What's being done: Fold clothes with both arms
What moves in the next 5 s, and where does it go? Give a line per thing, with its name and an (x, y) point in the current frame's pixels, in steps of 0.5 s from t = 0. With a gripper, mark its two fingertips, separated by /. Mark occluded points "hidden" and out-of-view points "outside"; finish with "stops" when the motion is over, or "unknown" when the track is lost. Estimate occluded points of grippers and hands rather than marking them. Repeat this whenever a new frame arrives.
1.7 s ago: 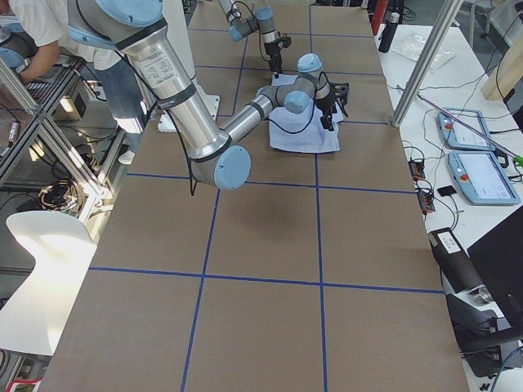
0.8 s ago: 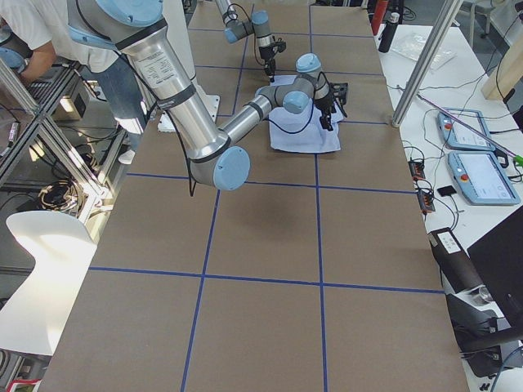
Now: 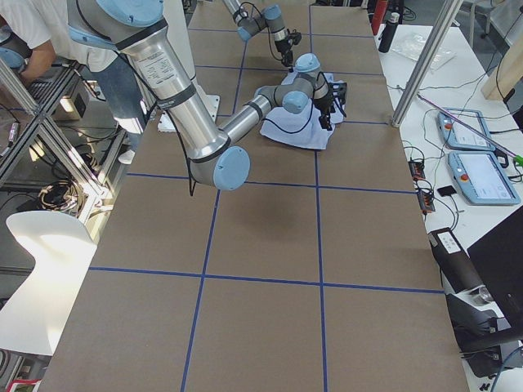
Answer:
light blue shirt: (303, 112) (313, 109) (323, 105) (328, 104) stops
robot's left gripper: (296, 72)/(296, 72) (333, 70)/(333, 70) (361, 74)/(361, 74) (366, 66)/(364, 71) (357, 55)/(352, 64) (353, 53)/(348, 63) (351, 55)/(346, 64) stops
robot's right gripper: (333, 114)/(330, 130) (333, 114)/(330, 130) (332, 114)/(329, 130) (331, 111)/(327, 127) (320, 105)/(311, 120) (302, 109)/(290, 121) (293, 114)/(281, 125) (295, 115)/(283, 126) (296, 118)/(285, 129) (295, 118)/(286, 127) (292, 120)/(289, 123)

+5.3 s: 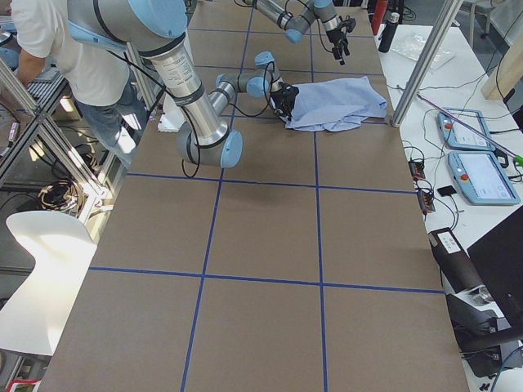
light blue shirt: (328, 104) (327, 104) (326, 105) (325, 105) (325, 105) (325, 105) (325, 105) (325, 105) (323, 106) (308, 107) (286, 107)
robot's left gripper: (348, 56)/(343, 65) (332, 59)/(328, 66) (285, 69)/(284, 72) (264, 85)/(267, 87) (264, 91)/(268, 94) (267, 91)/(271, 94) (267, 92)/(271, 95) (269, 97)/(272, 99) (271, 98)/(271, 98) (266, 88)/(267, 88) (249, 68)/(249, 68)
robot's right gripper: (291, 120)/(291, 120) (290, 118)/(289, 118) (289, 119)/(288, 119) (289, 119)/(289, 119) (289, 119)/(289, 119) (289, 118)/(289, 118) (289, 118)/(289, 118) (289, 118)/(289, 119) (288, 120)/(288, 120) (268, 111)/(267, 111) (244, 96)/(243, 96)

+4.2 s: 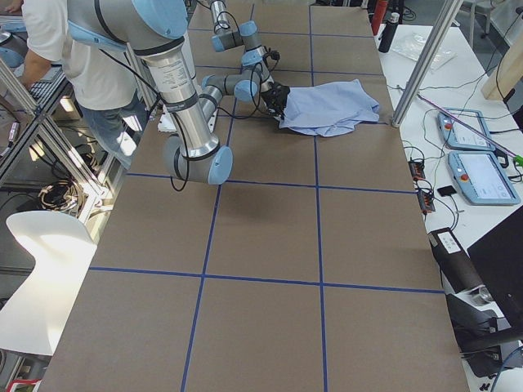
light blue shirt: (322, 107) (300, 107) (286, 108) (290, 111) (295, 112) (300, 113) (303, 112) stops
robot's left gripper: (270, 96)/(270, 96) (260, 80)/(260, 80) (248, 66)/(249, 66) (270, 70)/(270, 70) (297, 70)/(297, 71) (315, 79)/(315, 79) (326, 86)/(326, 87) (330, 64)/(327, 70) (330, 31)/(323, 39) (326, 3)/(317, 11) outside/(307, 4)
robot's right gripper: (284, 119)/(284, 119) (255, 104)/(254, 105) (245, 96)/(245, 96) (267, 99)/(267, 99) (297, 104)/(296, 104) (319, 112)/(319, 112) (325, 117)/(323, 120) (335, 108)/(330, 120) (329, 128)/(329, 144) (307, 178)/(312, 198) (269, 219)/(272, 243)

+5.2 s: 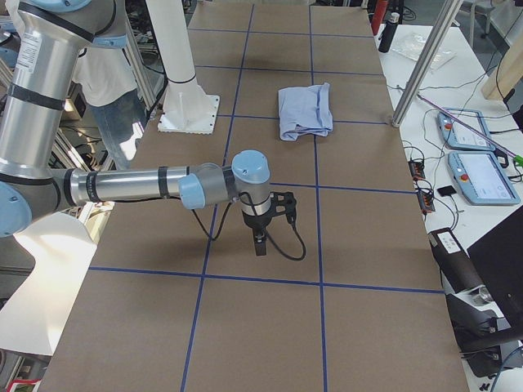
robot's left gripper: outside/(306, 0) outside outside stops
robot's right gripper: (260, 229)/(261, 254) (252, 233)/(251, 260) stops

